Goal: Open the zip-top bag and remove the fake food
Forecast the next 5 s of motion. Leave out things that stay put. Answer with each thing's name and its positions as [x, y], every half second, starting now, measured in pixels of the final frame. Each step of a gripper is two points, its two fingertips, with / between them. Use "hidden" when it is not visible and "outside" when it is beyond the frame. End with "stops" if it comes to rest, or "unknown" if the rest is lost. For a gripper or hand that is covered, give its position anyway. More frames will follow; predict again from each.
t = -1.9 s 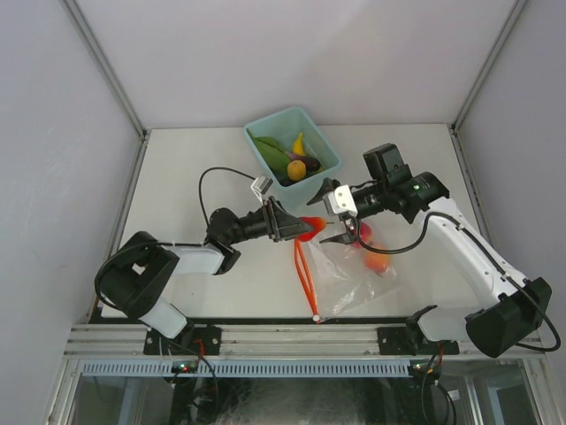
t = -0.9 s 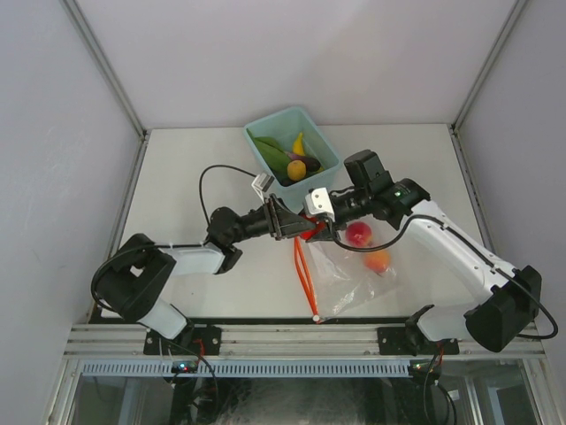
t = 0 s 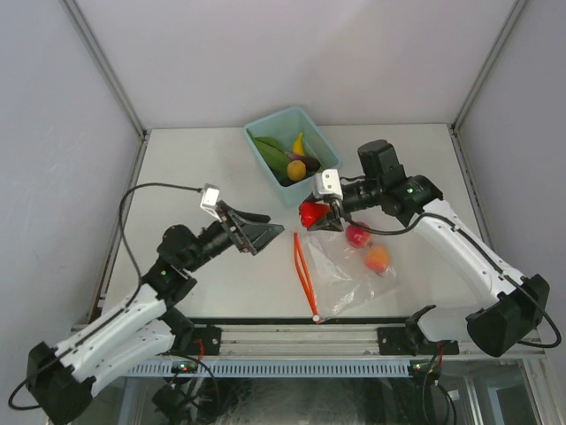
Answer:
red and yellow fake pear: [314, 212] [304, 162] [306, 133] [300, 135] [291, 137] [289, 139] [289, 138] [287, 143] stops
small fake orange: [296, 170] [296, 170] [296, 170] [296, 170] [296, 170] [296, 170] [296, 170] [298, 171] [302, 180] stops
robot's left gripper: [271, 217]/[282, 225] [232, 222]/[254, 227] [223, 224]/[249, 224] [220, 223]/[246, 220] [219, 227]/[245, 222] [219, 228]/[245, 223] [219, 228]/[244, 223] [217, 228]/[242, 223] [218, 227]/[242, 221] [228, 222]/[247, 216] [238, 228]/[254, 221]
robot's right gripper: [307, 225]/[304, 204] [297, 167]/[301, 150] [296, 132]/[305, 119] [296, 147]/[306, 137] [278, 134]/[290, 126] [279, 136]/[290, 129] [278, 133]/[290, 126] [276, 134]/[292, 126] [273, 138]/[292, 125] [280, 120]/[300, 95] [329, 167]/[338, 137]

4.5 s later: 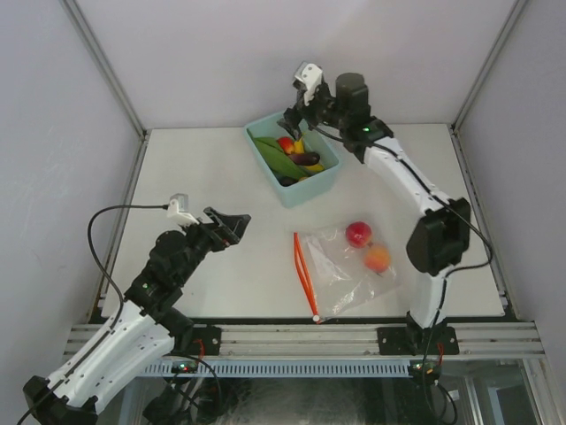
clear zip-top bag with orange zipper: [345, 270] [345, 270] [345, 270] [345, 270] [345, 270] [345, 270] [345, 270] [345, 270] [345, 268] [342, 261] [336, 255]
fake peach: [377, 259] [377, 259] [377, 259] [377, 259] [377, 259] [377, 259] [377, 259] [377, 259] [375, 260] [365, 262] [357, 260]
robot's left gripper: [229, 222]/[248, 215] [239, 228]/[255, 222] [254, 241]/[265, 238] [260, 251]/[270, 251] [268, 247]/[279, 251] [265, 240]/[275, 246] [264, 241]/[275, 246] [265, 241]/[275, 246] [267, 242]/[276, 248] [274, 250]/[280, 253] [295, 256]/[295, 256]
robot's right gripper: [281, 120]/[301, 93] [333, 173]/[342, 142] [373, 222]/[382, 192] [376, 244]/[380, 211] [383, 257]/[378, 226] [387, 261]/[379, 231] [387, 263]/[375, 235] [388, 265]/[373, 242] [386, 261]/[378, 248] [379, 262]/[374, 254] [369, 257]/[369, 257]

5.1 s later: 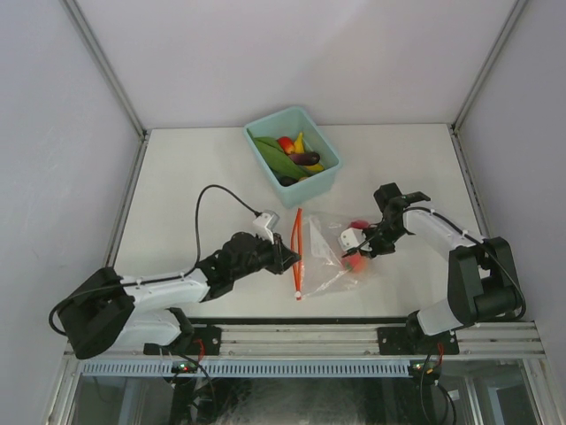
fake peach: [355, 259] [353, 259] [355, 257] [355, 257] [349, 258] [344, 260] [339, 262] [332, 264] [324, 266] stops
robot's left gripper: [299, 255]/[300, 256] [312, 256]/[315, 257] [327, 253]/[327, 253] [329, 261]/[329, 261] [329, 262]/[329, 262] [329, 265]/[329, 265] [329, 266]/[329, 266] [329, 266]/[329, 266] [329, 266]/[329, 266] [311, 258]/[321, 263] [285, 255]/[295, 268]
robot's right gripper: [368, 256]/[367, 256] [365, 255]/[365, 255] [371, 244]/[371, 243] [372, 263]/[366, 241] [367, 262]/[363, 249] [359, 266]/[354, 252] [347, 264]/[344, 259] [346, 271]/[339, 254] [338, 266]/[335, 260] stops

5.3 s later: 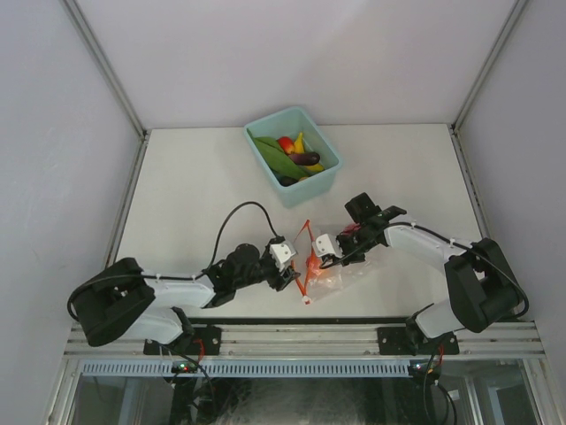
fake peach: [318, 266] [316, 267] [315, 268] [315, 268] [314, 271] [314, 270] [315, 269] [312, 267] [305, 263] [296, 258] [291, 257]
robot's left gripper: [291, 257]/[300, 273] [308, 256]/[319, 278] [313, 254]/[324, 275] [302, 246]/[315, 268] [311, 256]/[320, 279] [316, 258]/[325, 277] [314, 254]/[327, 277] [313, 253]/[325, 270] [300, 255]/[312, 271] [290, 251]/[304, 262] [283, 254]/[296, 261]

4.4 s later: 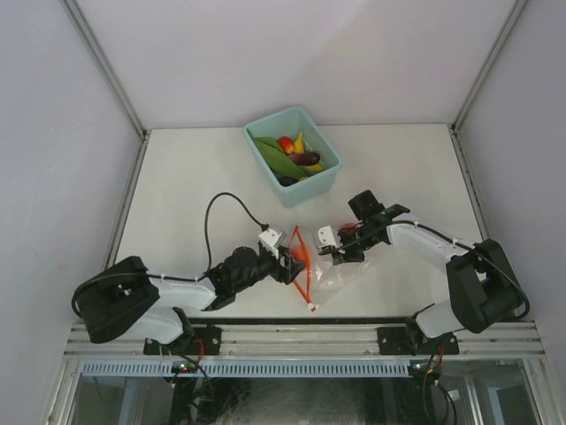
fake peach: [297, 259] [292, 257] [285, 255] [281, 247] [301, 230] [309, 225] [308, 225] [303, 214] [296, 188] [285, 161] [278, 141]
robot's left gripper: [292, 251]/[306, 262] [283, 253]/[297, 261] [276, 247]/[288, 250] [271, 245]/[282, 249] [298, 224]/[303, 225] [305, 221]/[308, 221] [300, 214]/[302, 215] [263, 211]/[268, 210] [239, 218]/[252, 212] [227, 224]/[245, 216] [222, 225]/[241, 216]
robot's right gripper: [333, 264]/[333, 263] [333, 262]/[333, 261] [337, 268]/[332, 247] [333, 250]/[325, 221] [322, 244]/[310, 208] [311, 237]/[304, 213] [309, 236]/[303, 213] [306, 228]/[301, 205] [295, 194]/[298, 174] [282, 165]/[289, 149] [274, 143]/[284, 130]

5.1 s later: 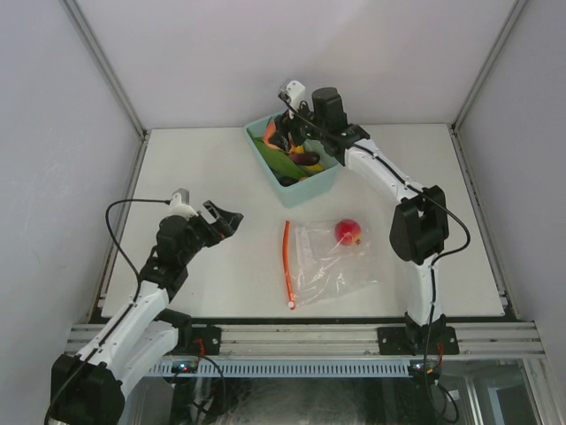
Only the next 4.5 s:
fake peach: [277, 135] [285, 140] [291, 142] [296, 143] [300, 143] stops
red fake pomegranate: [348, 232] [348, 232] [348, 232] [348, 232] [348, 232] [350, 232] [353, 232] [356, 233] [343, 238] [334, 245]
robot's left gripper: [221, 225]/[240, 215] [219, 221]/[238, 212] [220, 227]/[236, 216] [237, 238]/[242, 234] [269, 255]/[270, 255] [289, 254]/[290, 255] [295, 254]/[296, 254] [299, 249]/[300, 250] [305, 251]/[307, 252] [307, 254]/[312, 257]
robot's right gripper: [273, 138]/[284, 126] [280, 141]/[293, 131] [280, 141]/[301, 121] [311, 136]/[323, 107] [359, 231]/[352, 202] [362, 234]/[352, 212] [359, 237]/[350, 221] [369, 240]/[359, 220] [358, 234]/[357, 231] [342, 247]/[338, 240]

